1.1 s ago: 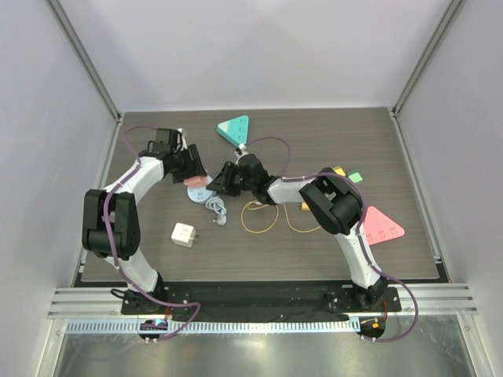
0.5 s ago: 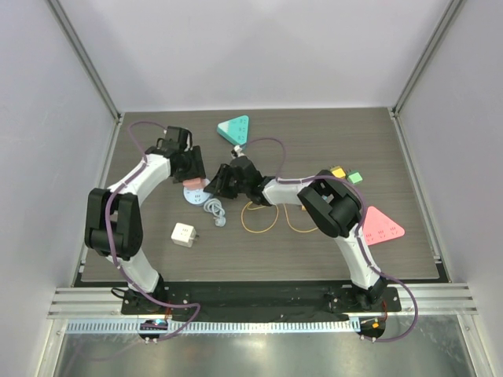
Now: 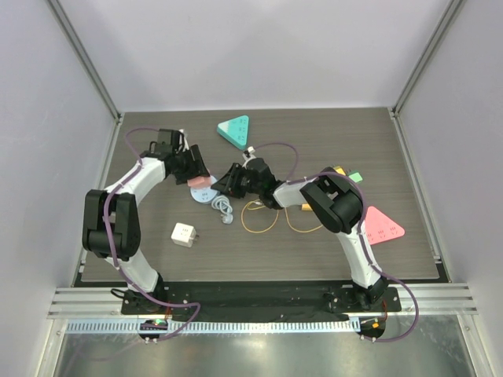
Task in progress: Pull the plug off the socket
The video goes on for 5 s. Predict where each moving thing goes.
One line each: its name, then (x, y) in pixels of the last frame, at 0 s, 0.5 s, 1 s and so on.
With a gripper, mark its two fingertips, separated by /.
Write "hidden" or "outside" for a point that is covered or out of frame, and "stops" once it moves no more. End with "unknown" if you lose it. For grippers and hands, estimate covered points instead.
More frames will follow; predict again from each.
pink cube plug: (198, 178) (207, 177) (185, 176) (174, 188) (175, 196) stops
round light blue socket with coiled cord: (208, 196) (207, 195) (209, 194) (209, 193) (209, 193) (209, 193) (209, 193) (205, 162) (201, 142) stops
robot's left gripper: (196, 180)/(210, 175) (202, 179)/(217, 176) (183, 179)/(198, 172) (169, 192)/(183, 182) (171, 201)/(184, 190) (163, 202)/(182, 184) (162, 184)/(184, 169) (166, 179)/(188, 164) (166, 176)/(188, 161) (167, 175)/(188, 160) (180, 173)/(201, 161)
robot's right gripper: (214, 188)/(219, 191) (212, 187)/(217, 190) (214, 186)/(219, 190) (214, 187)/(220, 190) (215, 187)/(220, 190) (215, 187)/(220, 191) (215, 186)/(220, 189) (208, 155)/(213, 159) (204, 137)/(209, 141) (199, 129)/(216, 137) (222, 138)/(245, 143)

